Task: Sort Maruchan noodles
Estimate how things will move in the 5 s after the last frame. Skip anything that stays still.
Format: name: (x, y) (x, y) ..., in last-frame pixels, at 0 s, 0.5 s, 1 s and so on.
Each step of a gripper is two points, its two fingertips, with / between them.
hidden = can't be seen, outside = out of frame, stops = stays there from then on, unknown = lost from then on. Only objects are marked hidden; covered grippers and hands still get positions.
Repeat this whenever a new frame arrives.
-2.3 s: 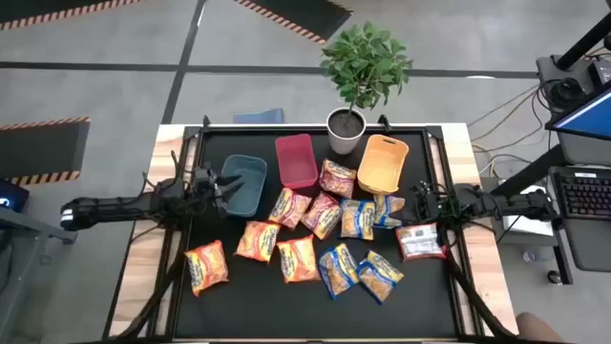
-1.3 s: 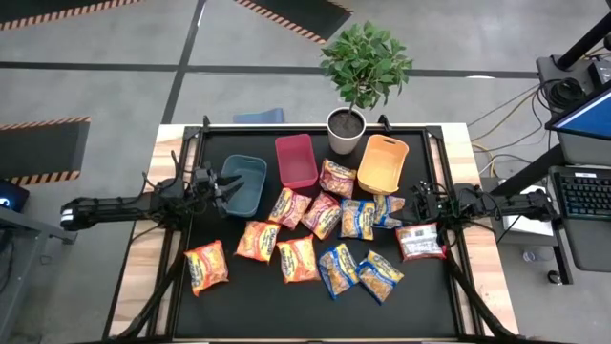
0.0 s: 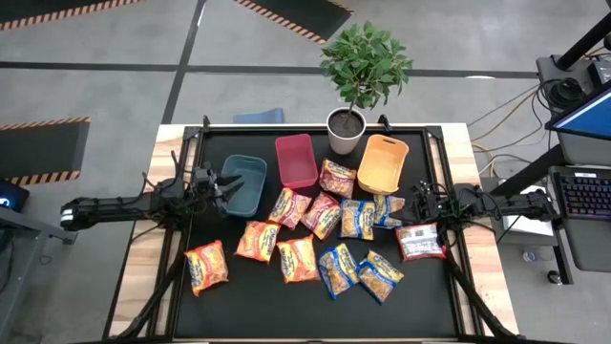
left gripper: (244, 183)/(242, 175) (244, 180)/(242, 175) (243, 178)/(241, 175) (242, 177)/(240, 174) (241, 176)/(239, 173) (242, 178)/(241, 175) (251, 186)/(251, 183) (261, 195)/(261, 192) (273, 210)/(276, 204) (283, 222)/(289, 210) (289, 226)/(298, 210)
right gripper: (389, 216)/(390, 213) (389, 215)/(390, 213) (390, 214)/(392, 210) (395, 207)/(397, 202) (401, 200)/(403, 193) (407, 192)/(408, 185) (411, 184)/(412, 178) (415, 175)/(416, 170) stops

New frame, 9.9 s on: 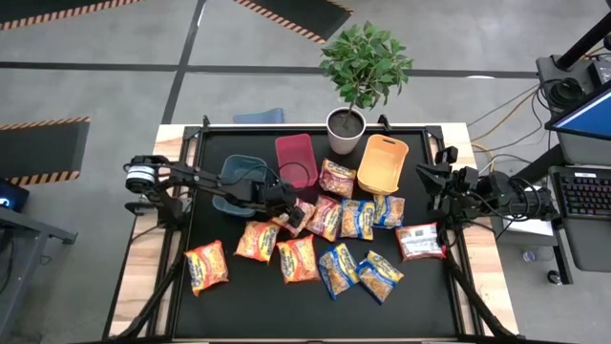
red Maruchan noodle packet: (294, 215) (294, 215) (294, 216) (288, 207) (261, 180) (245, 167) stops
left gripper: (296, 227)/(304, 213) (293, 230)/(301, 216) (290, 232)/(298, 220) (286, 221)/(291, 210) (262, 191)/(264, 183) (246, 178)/(249, 170) (246, 183)/(249, 172) (251, 201)/(257, 186) (254, 237)/(265, 219) (255, 254)/(266, 233) (258, 254)/(268, 230)

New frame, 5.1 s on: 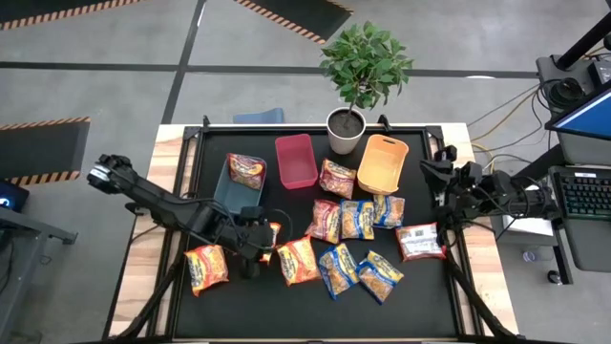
red Maruchan noodle packet: (324, 221) (324, 221) (324, 221) (324, 221) (320, 221) (309, 220) (302, 220) stops
blue Maruchan noodle packet: (357, 219) (357, 219) (357, 219) (357, 219) (352, 219) (340, 219) (330, 220) stops
left gripper: (259, 254)/(268, 229) (264, 255)/(273, 229) (268, 256)/(277, 229) (276, 246)/(283, 221) (289, 235)/(292, 213) (302, 234)/(303, 214) (312, 232)/(312, 215) (314, 232)/(314, 214) (315, 232)/(315, 214) (316, 233)/(316, 215) (312, 230)/(312, 215)
right gripper: (419, 165)/(420, 161) (382, 186)/(382, 181) (361, 207)/(361, 200) (360, 221)/(359, 213) (356, 227)/(355, 217) (352, 226)/(352, 214) (349, 225)/(350, 212) (348, 227)/(349, 210) (338, 223)/(342, 205) (327, 226)/(336, 207) (326, 229)/(334, 214)

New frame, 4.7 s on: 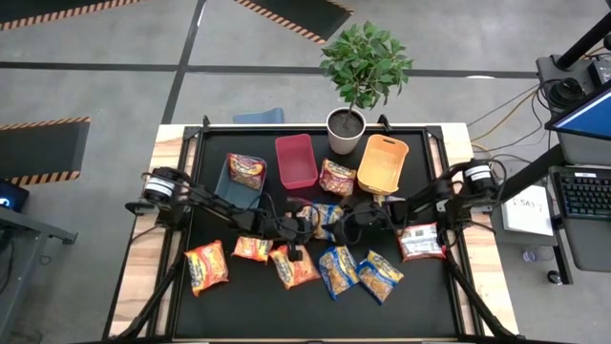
blue Maruchan noodle packet: (327, 222) (329, 222) (331, 222) (331, 222) (331, 222) (327, 219) (319, 215) (309, 181) (299, 140) (297, 131) (295, 135)
left gripper: (316, 233)/(316, 216) (309, 228)/(309, 215) (305, 228)/(306, 209) (318, 228)/(318, 206) (323, 224)/(323, 211) (321, 216)/(321, 211) (315, 207)/(315, 204) (306, 173)/(306, 170) (297, 133)/(295, 130) (297, 125)/(295, 122) (294, 128)/(292, 125)
right gripper: (323, 227)/(333, 208) (328, 229)/(334, 218) (332, 230)/(336, 222) (332, 230)/(336, 222) (332, 230)/(336, 222) (334, 228)/(338, 215) (336, 224)/(341, 202) (341, 221)/(345, 198) (346, 218)/(349, 195) stops

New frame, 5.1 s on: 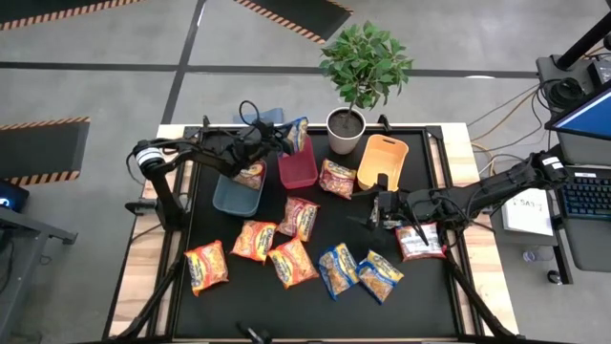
blue Maruchan noodle packet: (295, 137) (296, 138) (291, 146) (291, 146) (290, 147) (290, 147) (291, 148) (292, 149) (300, 146) (305, 143) (305, 141)
left gripper: (293, 129)/(291, 126) (293, 130)/(291, 127) (292, 138)/(290, 124) (290, 145)/(288, 137) (282, 147)/(288, 140) (281, 144)/(289, 137) (283, 146)/(291, 139) (284, 152)/(292, 144) (289, 156)/(298, 149) stops

